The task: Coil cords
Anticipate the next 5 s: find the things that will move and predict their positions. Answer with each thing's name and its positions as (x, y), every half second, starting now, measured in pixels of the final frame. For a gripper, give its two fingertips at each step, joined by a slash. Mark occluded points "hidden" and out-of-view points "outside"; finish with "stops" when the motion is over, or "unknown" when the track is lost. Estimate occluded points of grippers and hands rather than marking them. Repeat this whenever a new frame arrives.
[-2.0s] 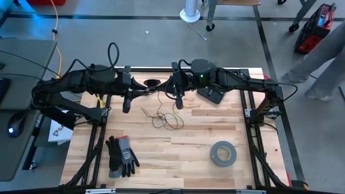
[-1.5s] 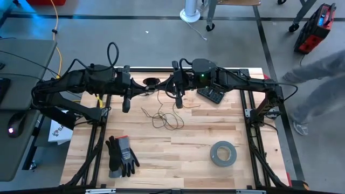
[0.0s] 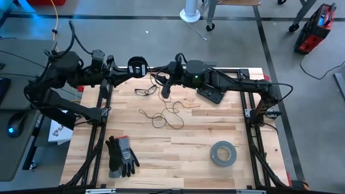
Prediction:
black cord spool: (137, 67) (137, 65) (137, 62) (137, 69) (133, 60) (123, 43) (123, 36) (132, 41) (137, 44) (141, 46) (139, 45)
thin yellow cord: (164, 110) (164, 109) (164, 109) (165, 109) (165, 107) (163, 105) (162, 103) (163, 104) (164, 104) stops
robot's left gripper: (134, 74)/(134, 74) (135, 74)/(135, 74) (134, 68)/(134, 68) (134, 79)/(134, 79) (132, 68)/(132, 68) (124, 47)/(124, 47) (121, 44)/(121, 44) (131, 50)/(131, 50) (140, 54)/(140, 54) stops
robot's right gripper: (152, 74)/(154, 69) (150, 75)/(152, 70) (154, 78)/(154, 78) (160, 72)/(160, 72) (162, 77)/(162, 77) (155, 85)/(155, 85) (152, 74)/(155, 67) (157, 57)/(162, 48) (156, 60)/(160, 51) (159, 54)/(159, 53) (159, 58)/(159, 58)

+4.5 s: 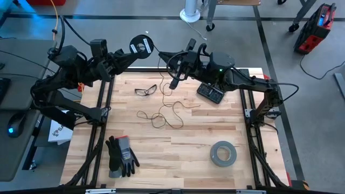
black cord spool: (141, 46) (139, 45) (131, 41) (132, 38) (129, 36) (129, 36) (129, 36) (130, 37) (137, 39) (149, 53) (151, 67)
robot's left gripper: (139, 54)/(139, 54) (138, 53)/(138, 53) (127, 47)/(127, 47) (129, 45)/(129, 45) (127, 43)/(127, 43) (127, 43)/(127, 43) (128, 44)/(128, 44) (128, 44)/(128, 44) (132, 45)/(132, 45) (147, 57)/(147, 57) (150, 74)/(150, 74)
robot's right gripper: (159, 54)/(159, 53) (159, 58)/(159, 58) (162, 63)/(162, 63) (156, 69)/(156, 69) (154, 70)/(155, 67) (153, 64)/(154, 60) (149, 67)/(152, 62) (150, 64)/(151, 62) (149, 66)/(149, 66) (139, 75)/(139, 75) (140, 70)/(140, 70)

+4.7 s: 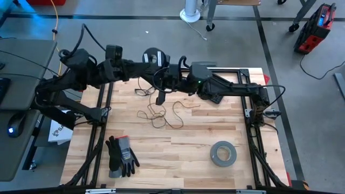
black cord spool: (154, 59) (149, 72) (143, 84) (134, 78) (132, 69) (129, 60) (127, 55) (127, 55) (127, 54) (129, 54) (131, 55)
robot's left gripper: (149, 64)/(149, 64) (149, 74)/(149, 74) (138, 87)/(138, 87) (129, 82)/(129, 82) (127, 67)/(127, 67) (126, 65)/(126, 65) (125, 62)/(125, 62) (125, 63)/(125, 63) (125, 62)/(125, 62) (126, 61)/(126, 61) (129, 62)/(129, 62)
robot's right gripper: (139, 73)/(139, 73) (140, 70)/(140, 70) (142, 60)/(142, 60) (143, 57)/(143, 57) (143, 58)/(143, 58) (141, 68)/(143, 63) (142, 71)/(143, 65) (142, 73)/(143, 70) (145, 68)/(146, 67) (145, 71)/(146, 68) (145, 72)/(146, 68)

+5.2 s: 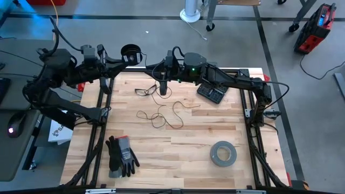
black cord spool: (132, 55) (131, 51) (137, 55) (147, 64) (149, 66) (149, 68) (149, 76) (140, 83) (130, 75) (130, 65) (127, 60)
thin yellow cord: (161, 105) (160, 107) (158, 109) (158, 111) (157, 111) (157, 111) (157, 110) (159, 110) (159, 108) stops
robot's left gripper: (129, 62)/(129, 62) (128, 61)/(128, 61) (133, 59)/(133, 59) (145, 71)/(145, 71) (140, 66)/(140, 66) (147, 73)/(147, 73) (144, 81)/(144, 81) (134, 88)/(134, 88) (125, 81)/(125, 81) (127, 68)/(127, 68) (124, 68)/(124, 68)
robot's right gripper: (145, 71)/(146, 68) (145, 70)/(145, 70) (136, 82)/(136, 82) (136, 81)/(136, 81) (135, 85)/(135, 85) (135, 80)/(135, 80) (137, 74)/(137, 74) (138, 65)/(138, 65) (139, 60)/(139, 60) (140, 61)/(140, 61) (142, 71)/(144, 65)

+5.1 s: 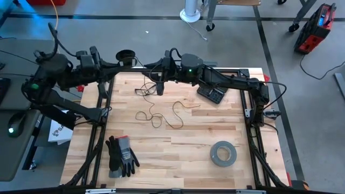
black cord spool: (126, 59) (128, 59) (128, 59) (132, 59) (136, 59) (146, 65) (148, 72) (142, 81) (135, 84) (130, 81) (131, 78)
robot's left gripper: (124, 67)/(124, 67) (125, 67)/(125, 67) (125, 67)/(125, 67) (125, 67)/(125, 67) (133, 67)/(133, 67) (142, 72)/(142, 72) (146, 79)/(146, 79) (138, 87)/(138, 87) (130, 87)/(130, 87) (125, 86)/(125, 86) (126, 80)/(126, 80)
robot's right gripper: (142, 72)/(144, 66) (143, 73)/(144, 70) (144, 72)/(145, 70) (146, 73)/(146, 71) (139, 81)/(139, 81) (137, 78)/(137, 78) (138, 76)/(138, 76) (140, 71)/(140, 71) (141, 61)/(141, 61) (154, 67)/(154, 67) (157, 88)/(157, 82)

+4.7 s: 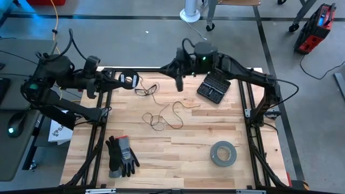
black cord spool: (129, 79) (133, 77) (136, 74) (136, 74) (136, 74) (136, 73) (137, 74) (138, 69) (143, 68) (147, 66) (143, 60)
robot's left gripper: (125, 84)/(125, 84) (127, 78)/(127, 78) (132, 79)/(132, 79) (132, 79)/(132, 79) (132, 79)/(132, 79) (132, 78)/(132, 78) (133, 79)/(133, 79) (134, 73)/(134, 73) (140, 73)/(140, 73) (143, 72)/(143, 72) (135, 63)/(135, 63)
robot's right gripper: (158, 72)/(158, 71) (152, 94)/(151, 86) (147, 90)/(147, 83) (147, 88)/(147, 84) (148, 86)/(148, 83) (147, 85)/(148, 83) (147, 84)/(147, 82) (140, 92)/(140, 92) (136, 90)/(136, 90) (133, 88)/(133, 88) (133, 89)/(133, 89)

